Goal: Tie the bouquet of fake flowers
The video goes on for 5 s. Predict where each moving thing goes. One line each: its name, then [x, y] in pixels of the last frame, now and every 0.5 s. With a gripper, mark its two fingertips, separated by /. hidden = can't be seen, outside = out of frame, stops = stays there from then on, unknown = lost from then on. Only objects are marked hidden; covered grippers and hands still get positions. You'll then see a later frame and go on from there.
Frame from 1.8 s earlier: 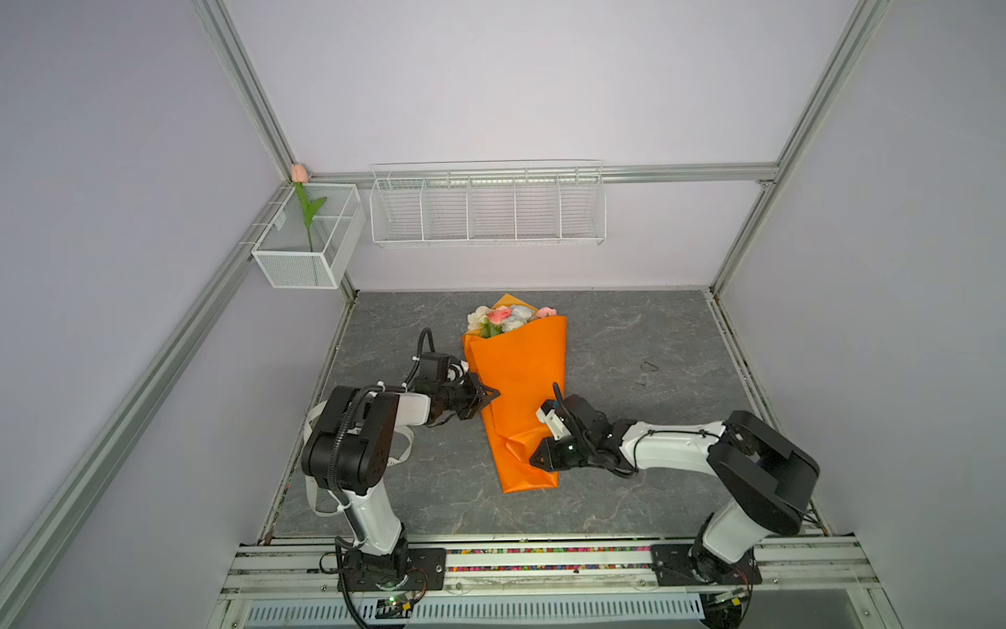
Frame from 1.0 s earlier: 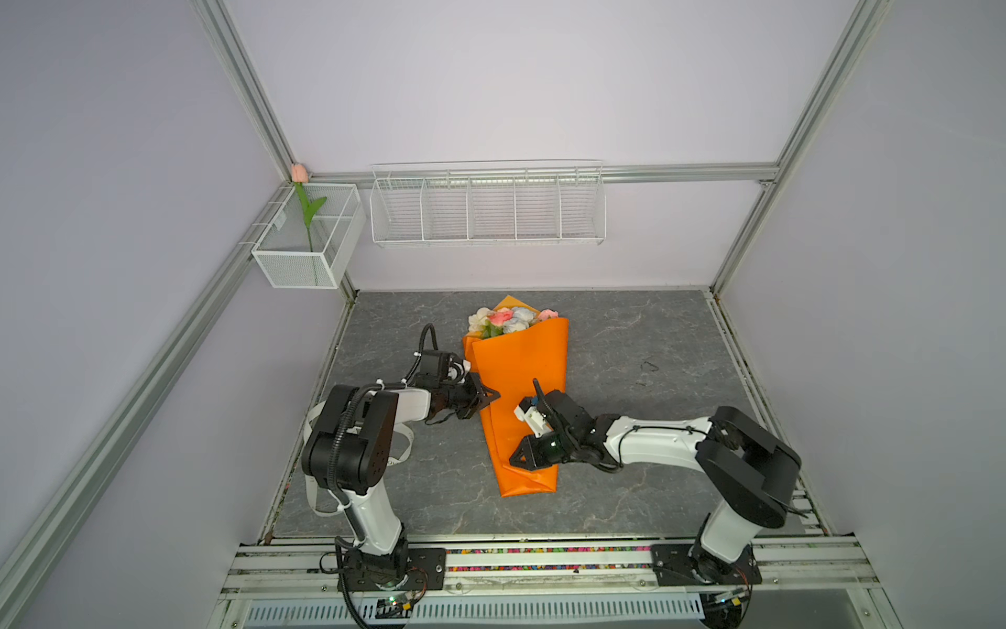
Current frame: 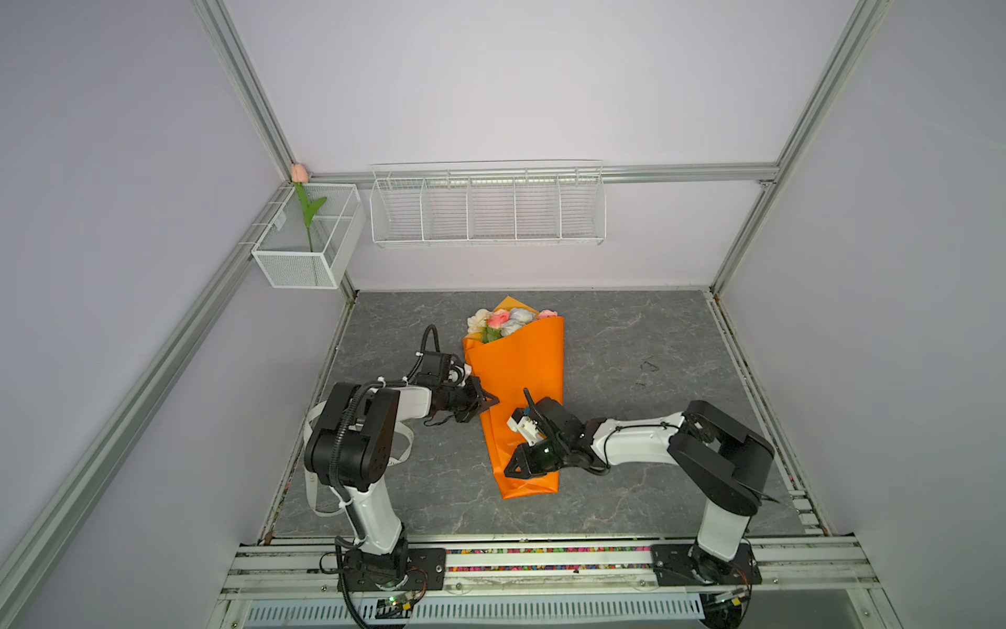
robot's left gripper: [498, 402]/[499, 402] [498, 401]/[498, 401] [486, 405]/[496, 395] [527, 424]/[531, 421] [521, 474]/[524, 473] stops
robot's right gripper: [505, 474]/[509, 473] [530, 466]/[534, 466] [535, 484]/[538, 483] [535, 483]/[539, 483] [535, 480]/[539, 480] [543, 417]/[548, 417] [551, 381]/[555, 383] [557, 379]/[559, 380] [566, 356]/[568, 357] [571, 333]/[574, 334] [571, 320]/[574, 322]

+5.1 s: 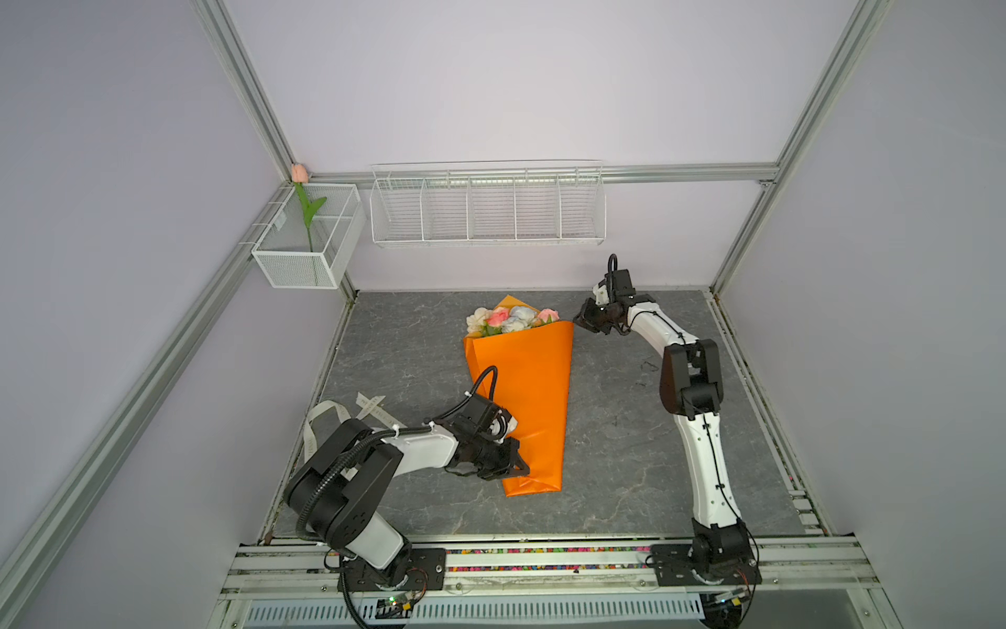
orange-wrapped flower bouquet: [522, 384] [520, 381] [520, 381] [520, 380] [523, 375] [545, 362] [572, 363] [595, 358] [618, 353] [632, 351] [632, 351]
robot's left gripper: [526, 472]/[527, 472] [518, 443]/[528, 439] [474, 425]/[489, 414] [473, 421]/[488, 404] [488, 405]/[500, 393] [521, 386]/[530, 377] [556, 378]/[565, 370] [598, 369]/[607, 361] [602, 363]/[612, 355] [593, 369]/[608, 358] [562, 363]/[578, 353]
robot's right gripper: [574, 319]/[578, 321] [557, 342]/[564, 343] [507, 394]/[515, 393] [499, 409]/[506, 408] [505, 400]/[512, 401] [532, 384]/[538, 385] [568, 382]/[573, 384] [602, 375]/[606, 378] [612, 369]/[617, 373] [614, 366]/[620, 371] [617, 348]/[626, 354]

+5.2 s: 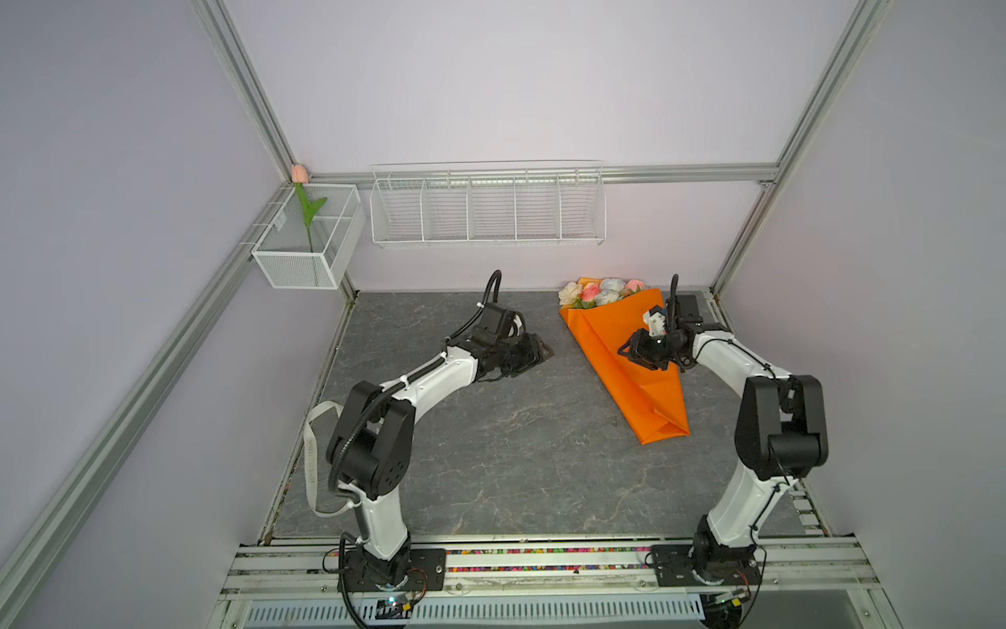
cream printed ribbon: [347, 453] [347, 453] [347, 453] [372, 447] [458, 426] [544, 416] [567, 428] [561, 428] stops
robot's left gripper: [536, 363]/[553, 353] [464, 377]/[483, 365] [387, 447]/[406, 426] [402, 441]/[415, 427] [456, 410]/[457, 410] [632, 424]/[633, 424] [621, 435]/[644, 436] [477, 395]/[498, 385] [447, 402]/[469, 392] [448, 395]/[466, 387] [455, 393]/[456, 392]
robot's right gripper: [619, 351]/[629, 357] [618, 351]/[632, 355] [532, 392]/[547, 387] [529, 396]/[544, 392] [562, 391]/[578, 390] [700, 382]/[720, 394] [688, 420]/[706, 435] [667, 457]/[690, 472] [659, 453]/[685, 465] [651, 453]/[677, 463] [654, 457]/[658, 458]

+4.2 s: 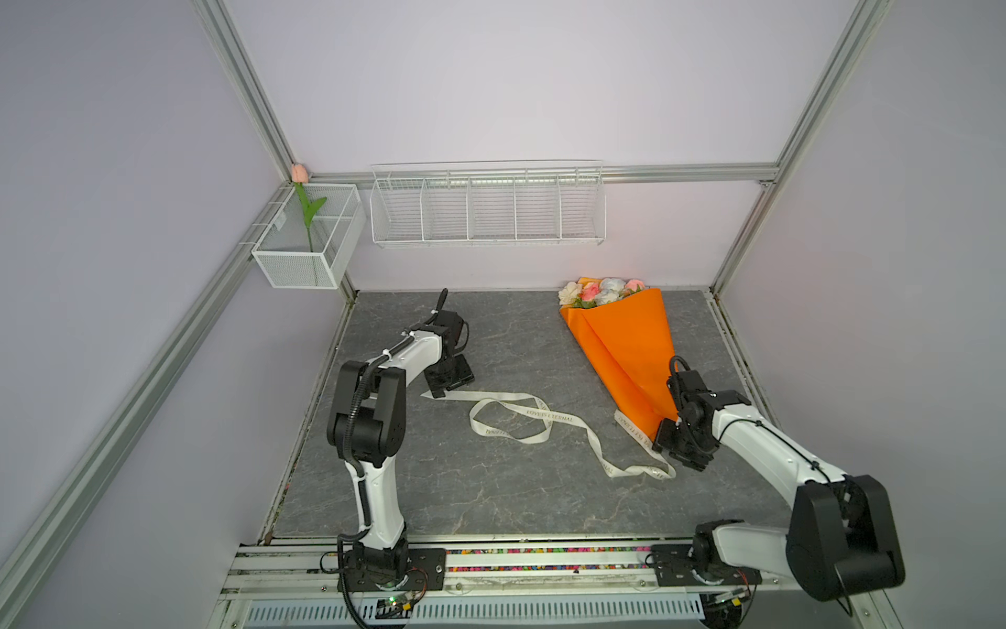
cream printed ribbon: [558, 426] [558, 426] [558, 426] [558, 426] [558, 426] [558, 425] [549, 427] [540, 429] [538, 438] [548, 454] [552, 461]
robot's left gripper: [446, 394]/[468, 384] [450, 394]/[462, 389] [455, 394]/[456, 394] [451, 388]/[452, 388] [442, 405]/[461, 398] [444, 400]/[461, 393] [452, 391]/[453, 390] [433, 385]/[434, 384] [319, 370]/[320, 368] [336, 405]/[337, 404] [349, 418]/[350, 417]
robot's right gripper: [658, 451]/[684, 462] [652, 456]/[674, 463] [657, 451]/[658, 451] [648, 458]/[669, 464] [645, 464]/[663, 468] [646, 464]/[658, 466] [651, 459]/[652, 459] [680, 439]/[681, 440] [795, 432]/[796, 433] [782, 450]/[783, 451] [752, 461]/[753, 462]

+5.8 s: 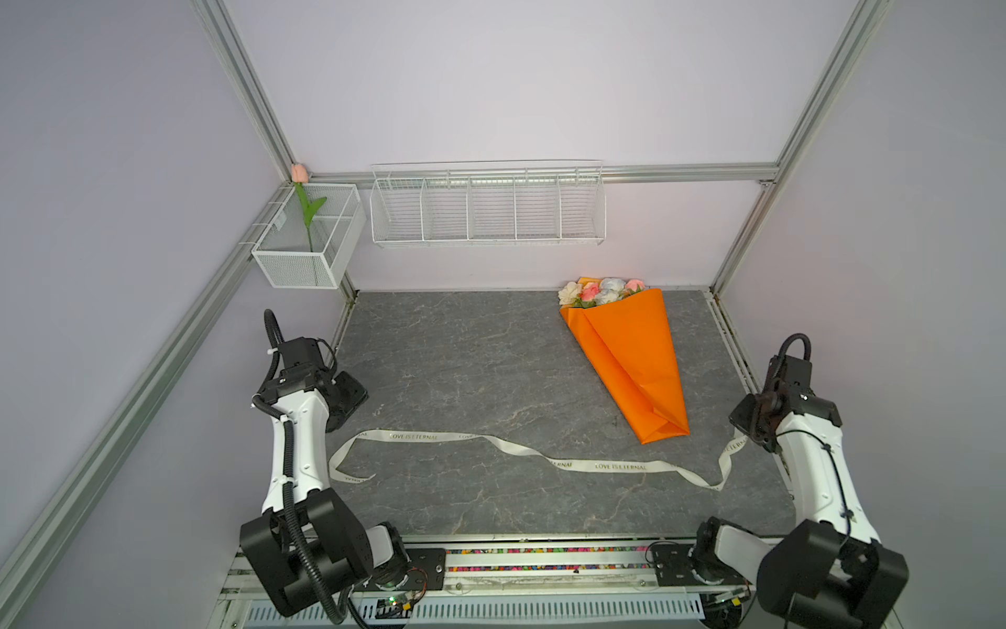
robot's left gripper: [350, 412]/[364, 397] [393, 404]/[406, 391] [495, 396]/[509, 387] [538, 375]/[563, 362] [557, 362]/[577, 346] [586, 363]/[606, 343] [601, 365]/[620, 345] [605, 366]/[617, 351] [610, 363]/[612, 359] [608, 354]/[609, 353] [596, 357]/[597, 356]
robot's right gripper: [749, 428]/[753, 431] [753, 436]/[757, 439] [722, 390]/[747, 410] [682, 366]/[715, 382] [681, 363]/[705, 384] [663, 356]/[685, 374] [659, 362]/[679, 377] [655, 363]/[675, 377] [652, 349]/[672, 363] [652, 346]/[656, 349] [648, 346]/[650, 348]

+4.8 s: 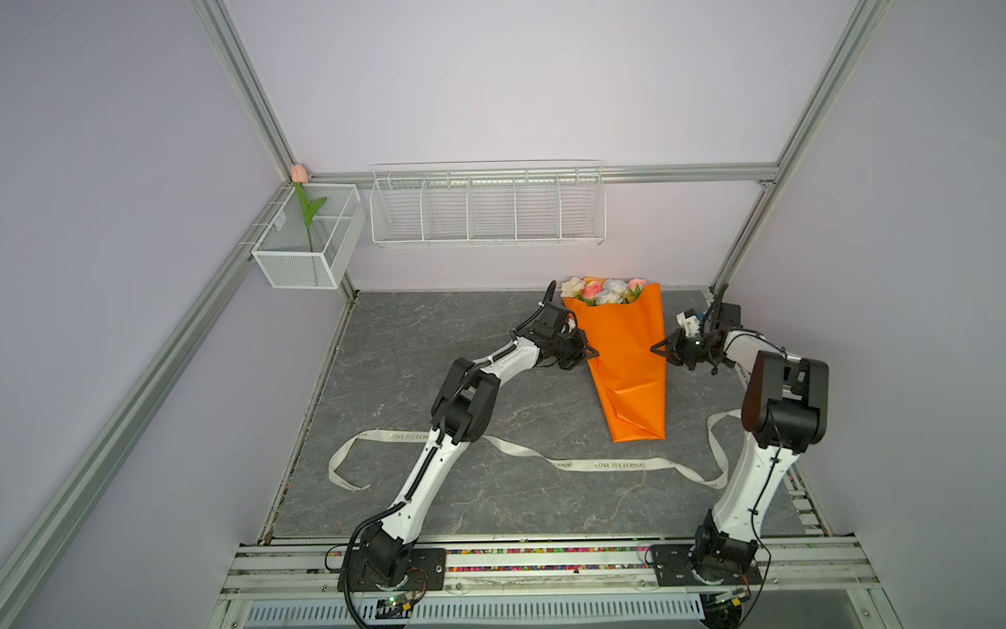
orange-wrapped flower bouquet: [623, 351] [610, 365] [582, 391] [561, 418] [549, 435] [550, 421] [547, 413] [545, 420] stops
cream printed ribbon: [550, 461] [550, 461] [550, 461] [550, 462] [551, 460] [552, 444] [553, 435] stops
robot's left gripper: [600, 356]/[601, 356] [588, 358]/[589, 357] [558, 389]/[559, 389] [525, 430]/[527, 430] [518, 446]/[519, 446] [523, 425]/[524, 424] [522, 413]/[523, 413] [515, 428]/[517, 428] [494, 424]/[519, 415] [439, 437]/[459, 416] [390, 447]/[405, 420]
robot's right gripper: [651, 349]/[652, 351] [638, 353]/[639, 354] [612, 381]/[613, 382] [585, 423]/[586, 423] [583, 445]/[586, 445] [584, 414]/[585, 414] [581, 401]/[583, 401] [578, 424]/[584, 424] [602, 408]/[632, 413] [649, 426]/[676, 438] [669, 437]/[693, 452]

